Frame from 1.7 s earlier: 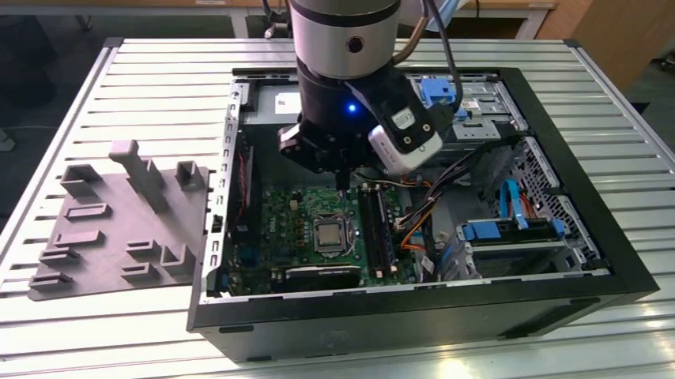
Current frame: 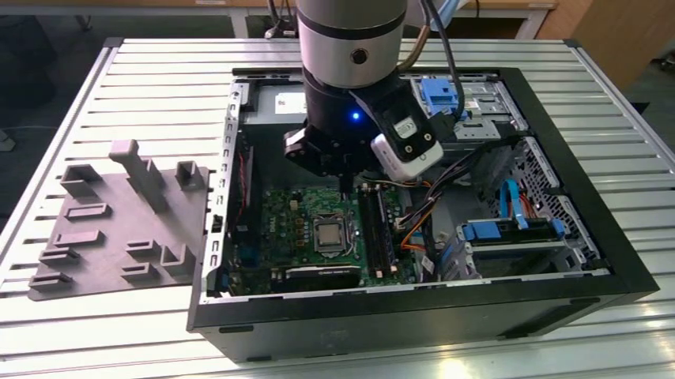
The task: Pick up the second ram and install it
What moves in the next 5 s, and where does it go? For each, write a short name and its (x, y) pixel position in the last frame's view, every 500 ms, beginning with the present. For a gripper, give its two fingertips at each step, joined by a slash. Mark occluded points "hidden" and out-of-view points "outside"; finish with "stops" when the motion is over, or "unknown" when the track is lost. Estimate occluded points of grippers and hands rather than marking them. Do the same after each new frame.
blue RAM stick: (349, 204) (350, 205) (351, 206) (352, 207) (355, 208) (360, 208) (362, 209) (365, 210) stops
gripper: (348, 192)/(347, 192) (349, 192)/(348, 193) (350, 193)/(349, 193) (352, 193)/(351, 193) (355, 193)/(353, 193) (358, 193)/(356, 193) (360, 193)/(359, 193) (363, 193)/(361, 193) stops

